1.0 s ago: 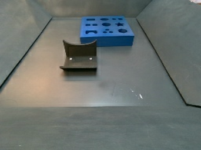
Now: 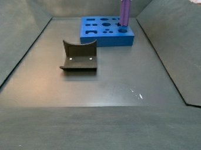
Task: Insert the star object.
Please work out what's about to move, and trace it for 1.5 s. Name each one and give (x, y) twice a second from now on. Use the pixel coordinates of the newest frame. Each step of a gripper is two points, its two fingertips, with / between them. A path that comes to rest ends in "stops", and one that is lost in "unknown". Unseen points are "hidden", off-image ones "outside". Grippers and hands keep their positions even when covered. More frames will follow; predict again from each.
purple star peg: (125, 12) (122, 11) (119, 11) (119, 12)
robot gripper: (122, 1)/(131, 1) (118, 1)/(128, 1) (116, 2)/(125, 2) (116, 4)/(125, 4)

